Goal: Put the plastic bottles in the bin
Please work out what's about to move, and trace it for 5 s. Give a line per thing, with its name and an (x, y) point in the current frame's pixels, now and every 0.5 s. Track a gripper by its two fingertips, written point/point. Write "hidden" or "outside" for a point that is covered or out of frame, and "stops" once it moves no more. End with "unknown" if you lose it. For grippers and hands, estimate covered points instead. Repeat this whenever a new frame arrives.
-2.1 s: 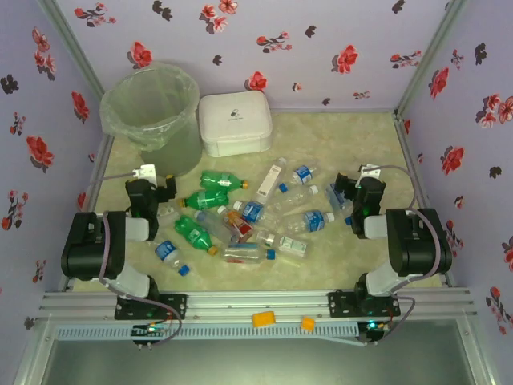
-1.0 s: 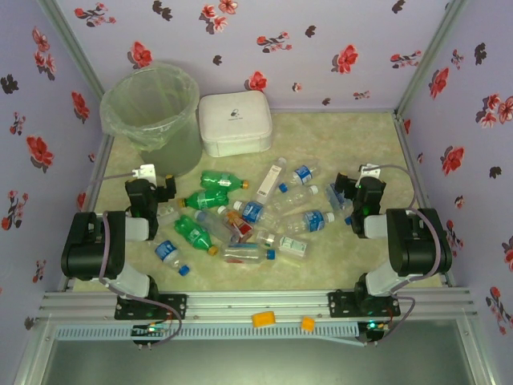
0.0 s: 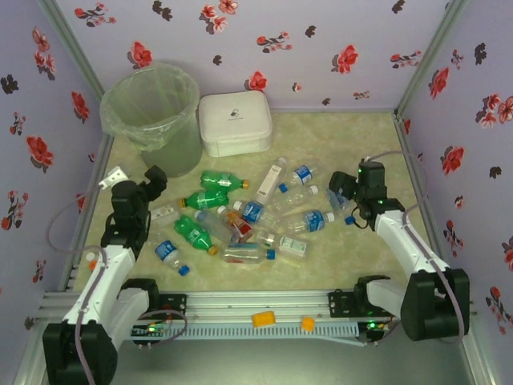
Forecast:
clear square bottle with blue cap: (340, 202) (340, 202) (340, 202) (335, 195) (317, 172) (309, 164) (309, 164) (309, 164) (294, 155) (251, 122) (176, 77)
robot's left gripper: (133, 185)/(154, 168) (202, 177)/(225, 167) (217, 178)/(242, 172) (221, 178)/(246, 174) (263, 173)/(285, 180) (291, 184)/(308, 192) (297, 186)/(310, 191) (302, 183)/(310, 187) (297, 182)/(303, 184) (254, 151)/(262, 154) (165, 97)/(175, 97)
robot's right gripper: (338, 179)/(365, 188) (327, 194)/(351, 198) (328, 193)/(350, 194) (332, 183)/(346, 184) (317, 154)/(326, 161) (311, 149)/(319, 157) (311, 148)/(319, 156) (311, 149)/(318, 157) (308, 142)/(325, 158) (322, 132)/(341, 147) (315, 139)/(333, 154)

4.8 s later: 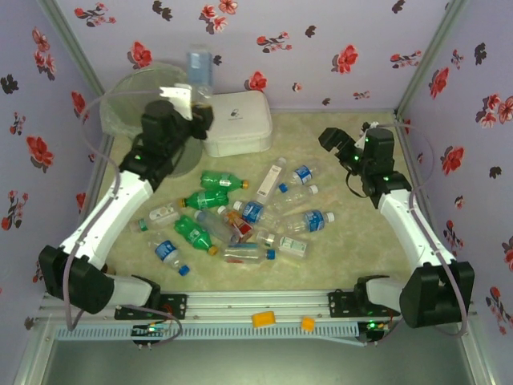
clear square bottle with blue cap: (200, 78) (139, 75) hidden hidden hidden hidden hidden hidden hidden hidden hidden
blue-label bottle with blue cap: (301, 176) (301, 176) (301, 176) (301, 176) (301, 176) (301, 176) (300, 170) (299, 163) stops
robot's left gripper: (200, 106)/(209, 107) (146, 104)/(155, 102) (137, 110)/(167, 103) (163, 110)/(194, 108) (227, 163)/(251, 164) (229, 174)/(252, 173) (226, 177)/(249, 177) (229, 177)/(251, 177) (263, 171)/(283, 178) (285, 180)/(296, 185) (291, 183)/(296, 185)
robot's right gripper: (323, 135)/(341, 152) (307, 145)/(328, 157) (309, 150)/(331, 162) (304, 160)/(328, 170) (303, 168)/(323, 179) (300, 165)/(315, 179) (301, 162)/(311, 174) (303, 143)/(313, 154) (304, 136)/(316, 144) (299, 147)/(310, 154) (299, 147)/(309, 154)

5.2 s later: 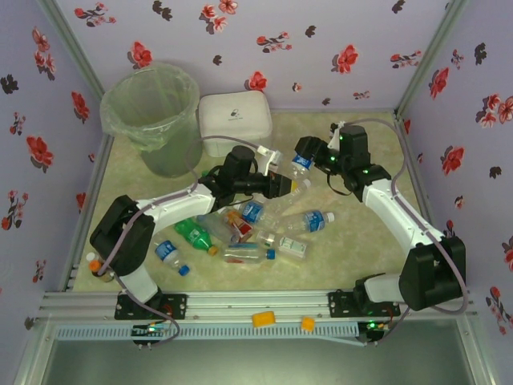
blue-label bottle with blue cap: (301, 164) (272, 136) (197, 84) (135, 58) hidden hidden hidden hidden hidden hidden hidden
blue-label bottle with white cap: (307, 222) (307, 222) (307, 222) (307, 222) (307, 222) (307, 222) (307, 222) (306, 221) (304, 207) (303, 191) (302, 174)
robot's left gripper: (292, 183)/(295, 185) (267, 167)/(271, 168) (197, 99)/(203, 99) (138, 98)/(145, 96) (134, 111)/(161, 102) (138, 93)/(167, 85) (217, 150)/(241, 148) (243, 180)/(268, 183) (244, 180)/(269, 183) (242, 181)/(267, 184) (258, 171)/(280, 179)
robot's right gripper: (297, 146)/(311, 155) (307, 137)/(326, 151) (313, 147)/(333, 162) (319, 162)/(336, 179) (320, 165)/(339, 181) (317, 168)/(338, 184) (316, 200)/(335, 220) (304, 207)/(319, 229) (305, 209)/(315, 226) (308, 199)/(317, 213) (300, 163)/(311, 173)

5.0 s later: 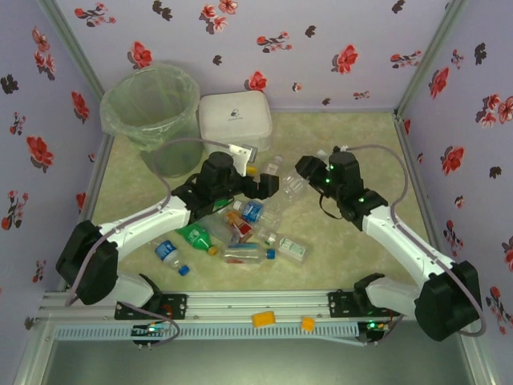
blue-label bottle with white cap: (302, 174) (287, 167) (285, 166) (273, 156) (213, 109) (183, 101) (153, 92) hidden hidden hidden hidden
robot's left gripper: (257, 171)/(279, 179) (274, 176)/(290, 186) (281, 178)/(291, 184) (273, 175)/(284, 180) (209, 125)/(225, 128) (141, 99)/(160, 97) (139, 108)/(156, 105) (137, 111)/(162, 105) (137, 97)/(169, 92) (178, 135)/(205, 136) (216, 175)/(238, 175)
robot's right gripper: (300, 163)/(311, 173) (286, 157)/(296, 165) (284, 155)/(294, 163) (283, 152)/(300, 164) (290, 155)/(309, 167) (287, 165)/(307, 178) (289, 167)/(309, 179) (293, 167)/(314, 179) (293, 168)/(314, 181) (288, 174)/(309, 188) (285, 179)/(304, 195)

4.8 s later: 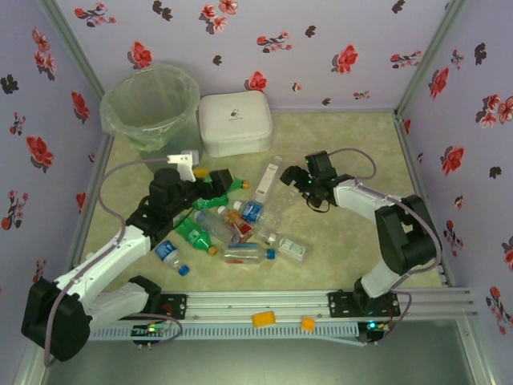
clear unlabelled bottle with white cap: (289, 196) (289, 196) (289, 197) (289, 181) (289, 166) (288, 167) (287, 166) (257, 135) hidden hidden hidden
robot's left gripper: (208, 170)/(230, 170) (217, 174)/(239, 173) (219, 176)/(241, 176) (241, 173)/(261, 175) (274, 178)/(290, 186) (279, 180)/(292, 185) (282, 180)/(292, 184) (254, 158)/(266, 160) (169, 94)/(185, 92) (144, 107)/(160, 101) (139, 109)/(163, 101)
robot's right gripper: (286, 179)/(306, 195) (285, 180)/(301, 196) (290, 184)/(300, 196) (291, 171)/(301, 182) (293, 152)/(303, 161) (291, 154)/(301, 162) (288, 153)/(302, 164) (293, 147)/(312, 159) (290, 157)/(310, 168) (290, 164)/(311, 173) (288, 167)/(310, 176)

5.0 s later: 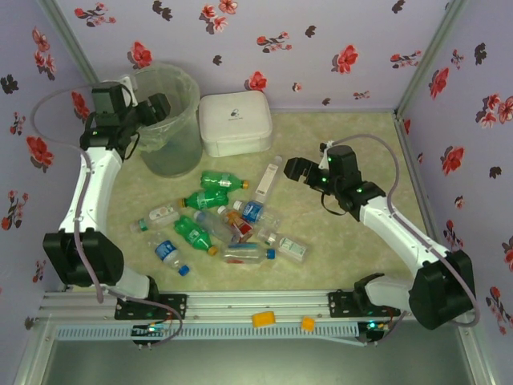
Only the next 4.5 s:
tall clear bottle with white label: (267, 180) (267, 180) (267, 180) (268, 181) (271, 181) (275, 177) (279, 171) (284, 165) (286, 162) (263, 134)
robot's left gripper: (139, 110)/(163, 101) (156, 121)/(182, 116) (200, 178)/(221, 173) (216, 183)/(236, 179) (219, 183)/(239, 179) (234, 176)/(254, 174) (262, 177)/(277, 178) (272, 179)/(282, 179) (277, 175)/(285, 176) (257, 156)/(266, 158)
robot's right gripper: (288, 167)/(310, 176) (274, 178)/(295, 189) (262, 173)/(283, 185) (264, 174)/(282, 184) (267, 172)/(280, 181) (273, 155)/(285, 164) (276, 148)/(289, 155) (276, 154)/(289, 161) (277, 150)/(293, 159) (289, 144)/(309, 155)

